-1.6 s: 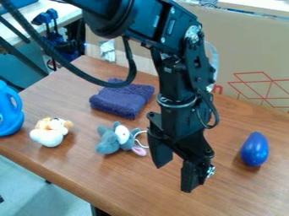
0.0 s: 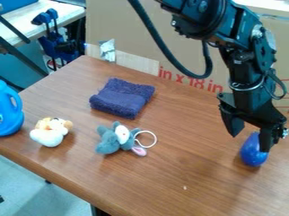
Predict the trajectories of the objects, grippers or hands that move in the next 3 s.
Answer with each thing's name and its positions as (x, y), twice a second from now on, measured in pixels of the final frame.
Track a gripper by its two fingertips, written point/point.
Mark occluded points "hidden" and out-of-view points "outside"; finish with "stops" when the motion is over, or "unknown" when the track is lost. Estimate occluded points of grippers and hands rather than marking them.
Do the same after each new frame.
blue toy eggplant: (255, 150) (251, 148) (247, 147) (239, 149) (225, 152) (187, 169) (161, 177)
black robot gripper: (236, 134)/(266, 150) (234, 140)/(263, 155) (232, 147)/(261, 161) (227, 150)/(255, 163) (214, 153)/(243, 168) (174, 170)/(203, 185) (147, 179)/(175, 193)

